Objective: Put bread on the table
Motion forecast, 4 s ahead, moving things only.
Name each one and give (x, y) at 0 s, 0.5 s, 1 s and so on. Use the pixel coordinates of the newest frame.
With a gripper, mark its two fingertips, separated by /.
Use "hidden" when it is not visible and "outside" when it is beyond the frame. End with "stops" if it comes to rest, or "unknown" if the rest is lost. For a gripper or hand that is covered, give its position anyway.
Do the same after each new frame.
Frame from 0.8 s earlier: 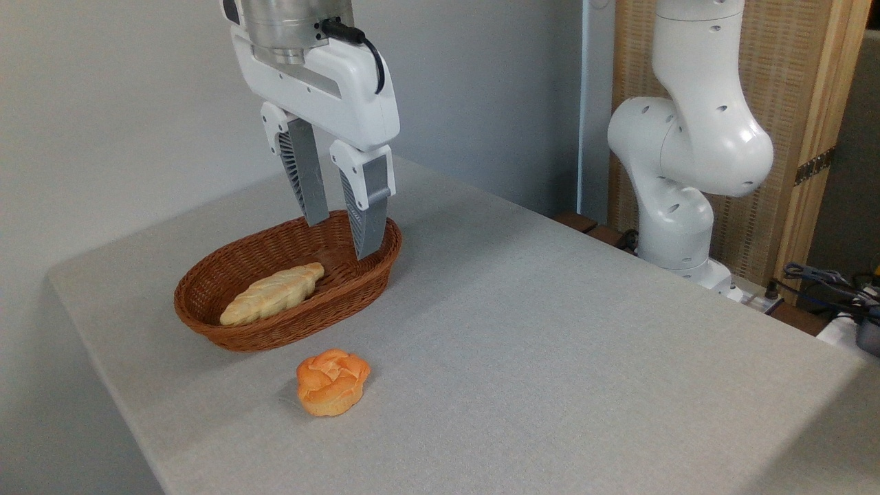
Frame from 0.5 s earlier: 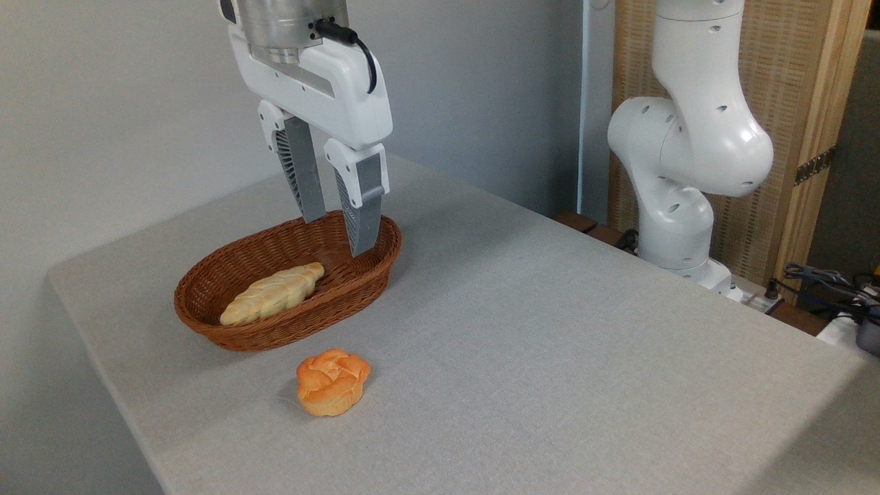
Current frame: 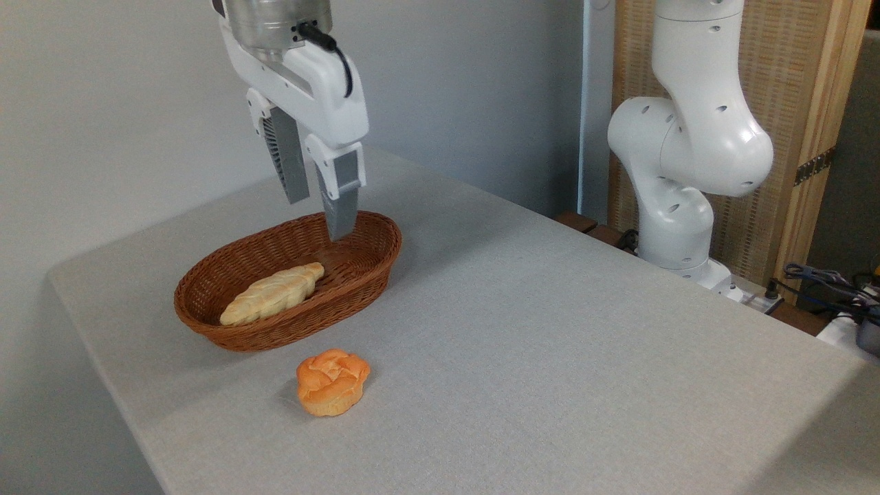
long braided bread loaf: (272, 294) (272, 294) (272, 294) (270, 294) (268, 294) (279, 278) (307, 258) (384, 287) (409, 313)
robot gripper: (298, 201)/(341, 238) (254, 231)/(286, 265) (271, 272)/(298, 307) (271, 286)/(294, 309) (274, 289)/(294, 308) (284, 272)/(301, 288) (312, 252)/(326, 266) (369, 237)/(387, 261) (377, 233)/(404, 268)

